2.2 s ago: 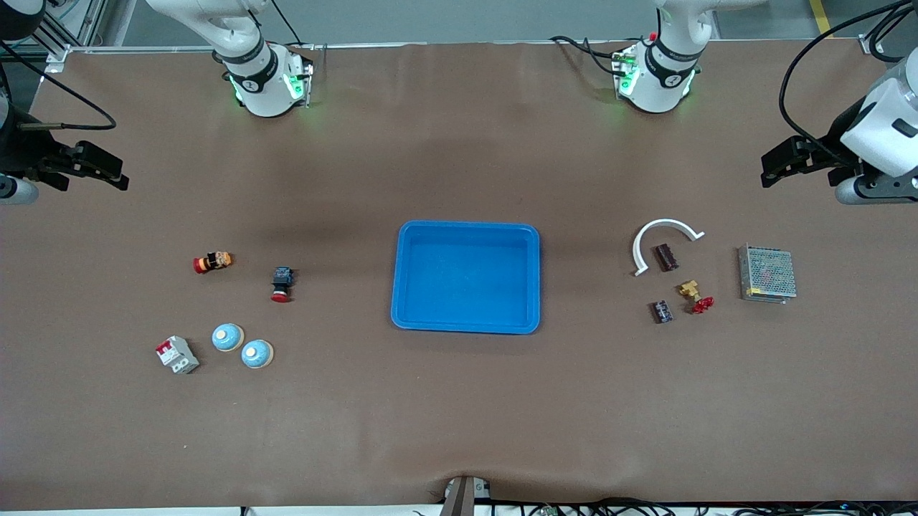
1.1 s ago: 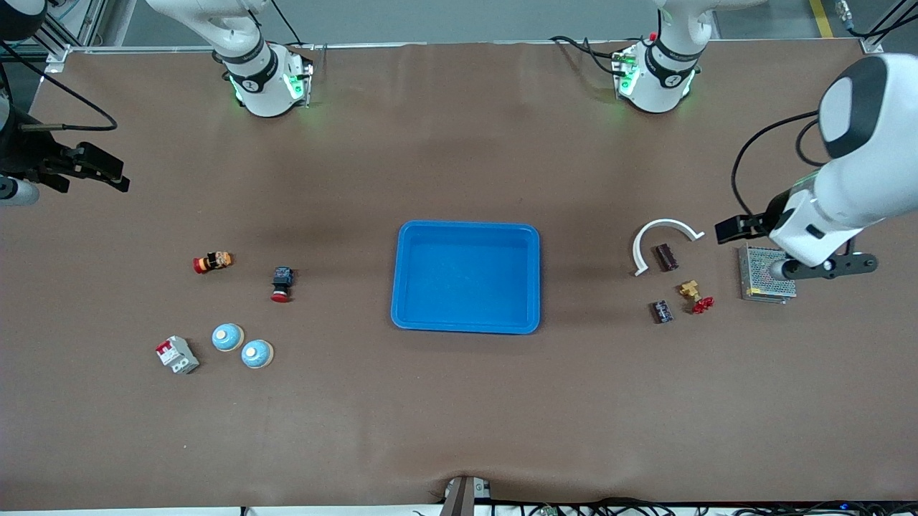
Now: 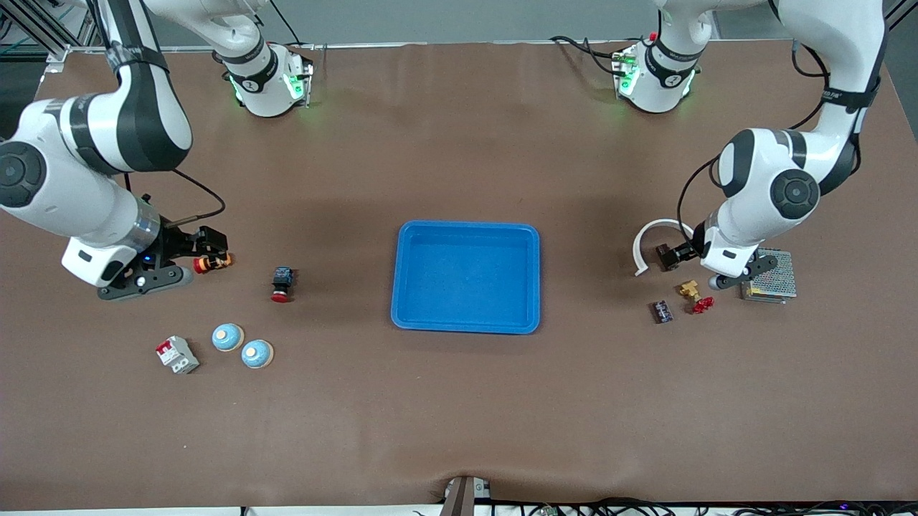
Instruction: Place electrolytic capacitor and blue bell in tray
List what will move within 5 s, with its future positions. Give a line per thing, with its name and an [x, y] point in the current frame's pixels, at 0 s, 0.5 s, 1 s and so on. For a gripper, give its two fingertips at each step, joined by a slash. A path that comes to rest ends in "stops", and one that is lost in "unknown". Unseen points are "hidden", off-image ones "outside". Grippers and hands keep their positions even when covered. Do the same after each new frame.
dark brown electrolytic capacitor: [666, 257] [666, 257] [666, 257] [668, 259] [639, 261] [578, 258] [528, 260] [509, 262] [506, 263] hidden hidden
robot's left gripper: [670, 261]/[699, 249] [666, 266]/[687, 254] [665, 264]/[682, 254] [665, 264]/[676, 258] [665, 267]/[677, 261] [585, 260]/[598, 254] [532, 259]/[545, 253] [512, 258]/[523, 252] [508, 262]/[520, 256] [501, 267]/[527, 254] [504, 278]/[538, 260]
robot's right gripper: [177, 268]/[223, 256] [199, 297]/[239, 271] [194, 325]/[226, 294] [204, 338]/[233, 306] [208, 346]/[234, 314] [206, 351]/[232, 319] [209, 352]/[234, 320] [212, 352]/[236, 320] [215, 351]/[238, 321] [218, 349]/[236, 327] [214, 353]/[232, 330]

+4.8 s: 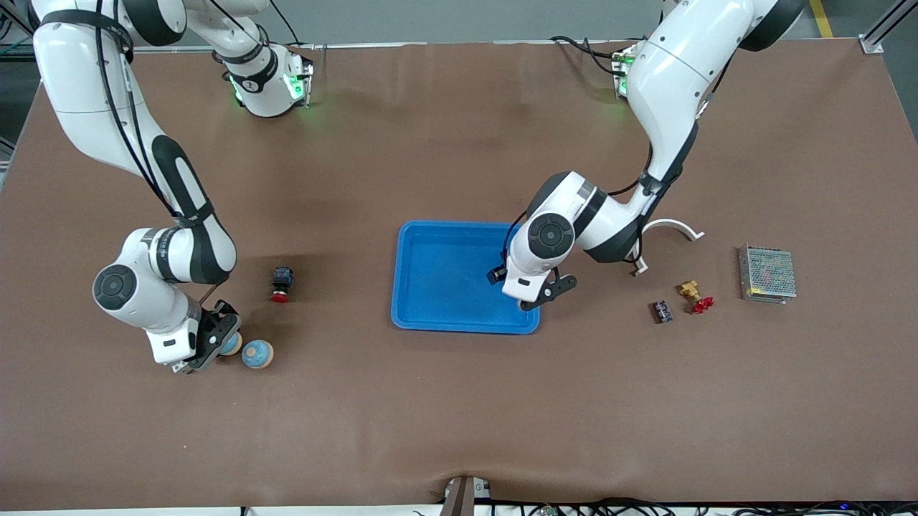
blue bell: [227, 341] [220, 344] [237, 334] [299, 308] [362, 286] [403, 273] [428, 267] stops
dark capacitor with grey stripe: [661, 311] [661, 311] [661, 311] [661, 311] [661, 311] [661, 312] [657, 313] [629, 309] [573, 301] [546, 299] [520, 297]
robot's left gripper: [499, 276]/[532, 259] [530, 284]/[565, 264] [587, 302]/[622, 278] [639, 311]/[673, 289] [656, 318]/[685, 301] [654, 318]/[677, 305] [655, 314]/[667, 308] [633, 310]/[646, 305] [569, 301]/[581, 295] [529, 296]/[540, 289] [512, 294]/[523, 287]
robot's right gripper: [216, 352]/[234, 330] [209, 355]/[228, 332] [223, 342]/[245, 321] [272, 312]/[300, 298] [344, 282]/[375, 275] [394, 268]/[424, 264] [419, 263]/[447, 260] stops

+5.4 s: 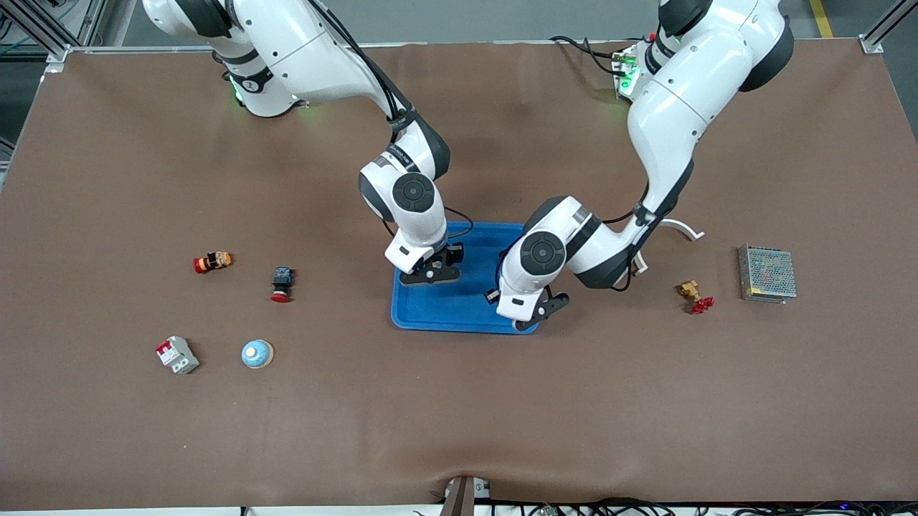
robot's left gripper: [501, 294]/[512, 287] [495, 301]/[516, 289] [487, 310]/[520, 291] [499, 312]/[536, 294] [512, 305]/[553, 288] [571, 296]/[618, 278] [654, 270]/[708, 255] [706, 244]/[766, 234] [735, 233]/[796, 225] [753, 218]/[817, 211] [804, 200]/[869, 197]
robot's right gripper: [423, 268]/[448, 265] [417, 268]/[453, 264] [405, 267]/[443, 263] [333, 283]/[377, 273] [270, 312]/[313, 295] [233, 336]/[274, 314] [228, 363]/[263, 336] [237, 372]/[268, 342] [232, 374]/[260, 342] [241, 371]/[267, 339] [245, 368]/[270, 336]

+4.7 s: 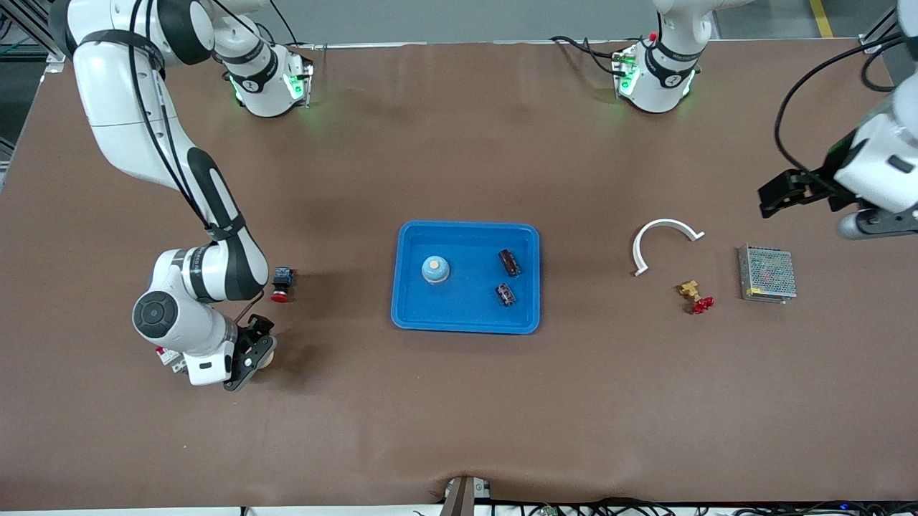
blue bell: [257, 353] [257, 353] [260, 350] [261, 350] [264, 350] [291, 341] [333, 325] [378, 307] [414, 298] [432, 295] [437, 296]
robot's left gripper: [766, 212]/[829, 206] [800, 194]/[866, 191] [793, 184]/[856, 182] [785, 169]/[848, 167] [779, 154]/[843, 152] [773, 154]/[836, 153] stops
robot's right gripper: [242, 370]/[268, 338] [247, 366]/[272, 335] [249, 366]/[274, 334] [255, 362]/[272, 340] [254, 361]/[273, 339] [279, 348]/[301, 329] [316, 329]/[341, 315] [363, 305]/[390, 297] [397, 295]/[426, 291] [419, 288]/[446, 287] [428, 290]/[455, 289]

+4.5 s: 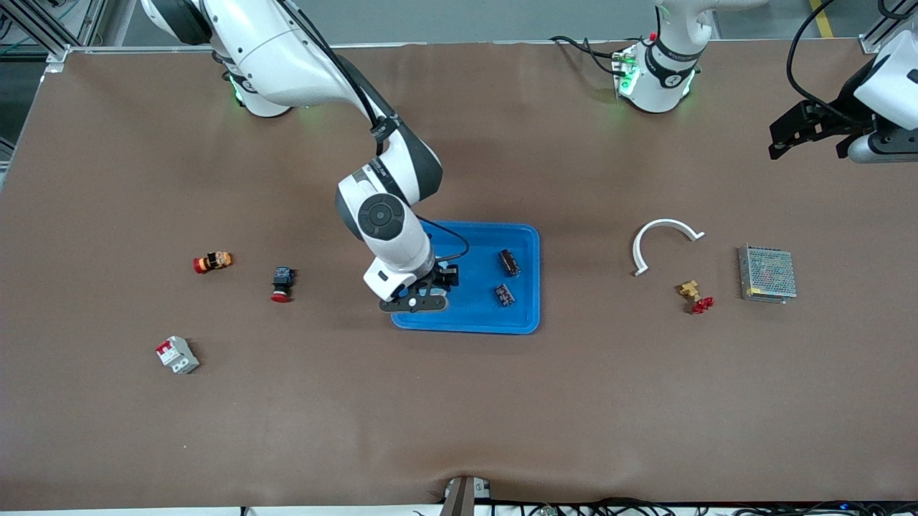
robot's right gripper: [420, 289]/[448, 287] [428, 290]/[455, 289] [431, 294]/[457, 293] [430, 297]/[456, 296] [428, 299]/[454, 299] [427, 300]/[455, 299] [423, 302]/[461, 300] [405, 272]/[447, 271] [359, 226]/[407, 223] [287, 176]/[339, 172] [193, 173]/[246, 169]

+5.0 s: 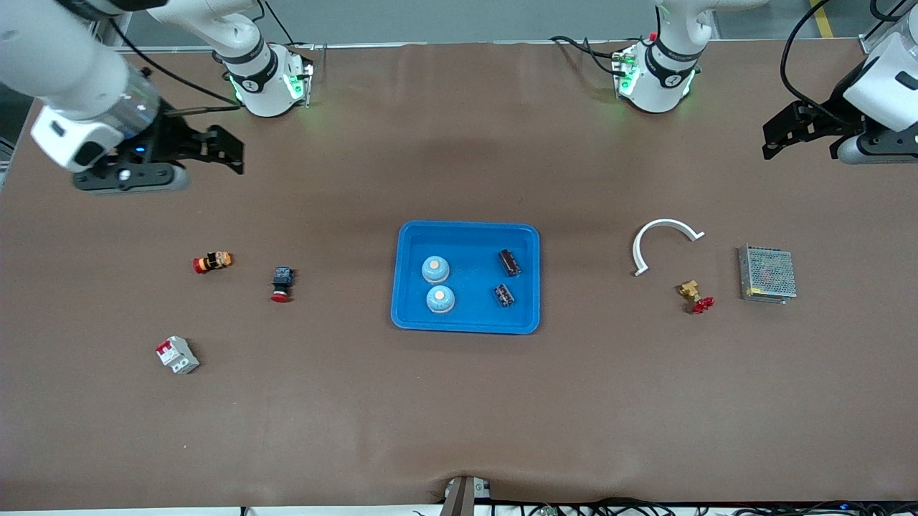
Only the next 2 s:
robot's right gripper: [189, 174]/[243, 169] [115, 181]/[169, 176] [84, 180]/[139, 177] stops

